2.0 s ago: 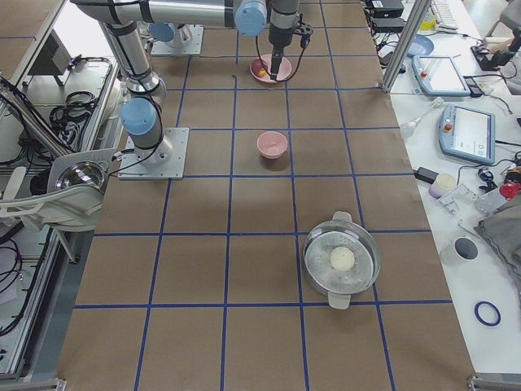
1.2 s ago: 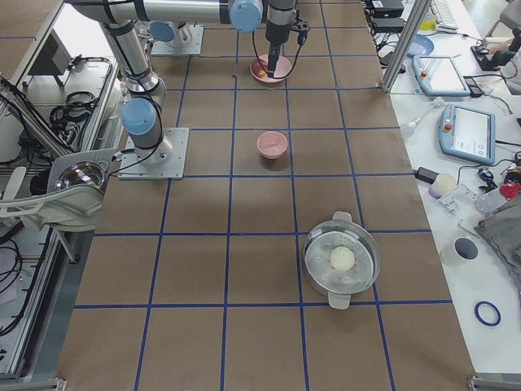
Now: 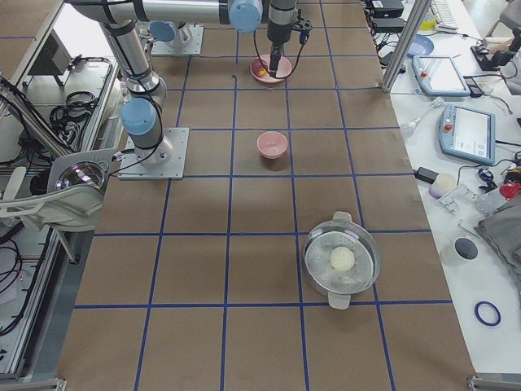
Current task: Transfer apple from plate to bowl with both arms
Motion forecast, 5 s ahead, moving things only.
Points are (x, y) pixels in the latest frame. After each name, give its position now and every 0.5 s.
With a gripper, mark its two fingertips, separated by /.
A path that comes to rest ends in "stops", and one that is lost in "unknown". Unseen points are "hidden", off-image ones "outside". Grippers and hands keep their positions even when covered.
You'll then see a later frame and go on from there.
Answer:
right gripper: (273, 77)/(274, 72) (273, 76)/(274, 72) (273, 75)/(274, 71) (273, 74)/(275, 70) (273, 73)/(275, 69) (274, 73)/(275, 69) (274, 74)/(275, 70) (275, 93)/(277, 88) (277, 113)/(279, 108) (274, 135)/(276, 129) (270, 157)/(273, 150)

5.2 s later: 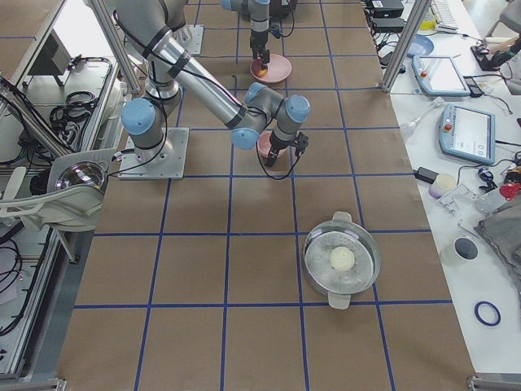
red-yellow apple: (260, 70) (260, 70) (267, 60) (274, 48) (280, 40) (278, 42) hidden hidden hidden hidden hidden
small pink bowl: (272, 144) (272, 144) hidden hidden hidden (262, 99) stops
left gripper: (263, 68)/(257, 64) (264, 71)/(259, 66) (270, 62)/(266, 57) (278, 50)/(274, 45) (284, 41)/(280, 37) (282, 46)/(277, 41) (276, 63)/(271, 58) (269, 81)/(265, 76) (266, 92)/(262, 87) outside outside
right gripper: (269, 166)/(272, 159) (269, 161)/(271, 156) (269, 142)/(271, 138) (269, 121)/(271, 117) (269, 106)/(270, 103) (266, 111)/(267, 107) (271, 123)/(273, 119) (276, 135)/(278, 131) (281, 141)/(282, 136) (283, 129)/(284, 124) (284, 111)/(285, 106)

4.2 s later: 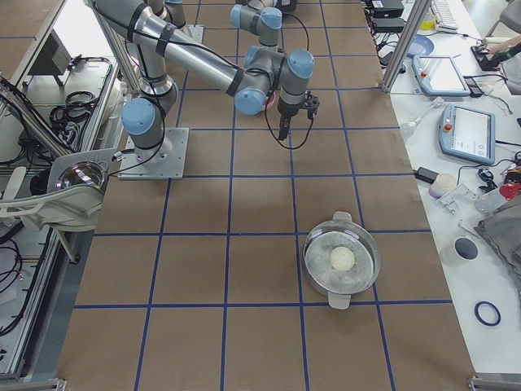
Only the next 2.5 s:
right gripper: (282, 140)/(283, 135) (283, 122)/(284, 117) (284, 105)/(286, 100) (285, 88)/(286, 83) (283, 80)/(284, 75) (281, 72)/(281, 68)

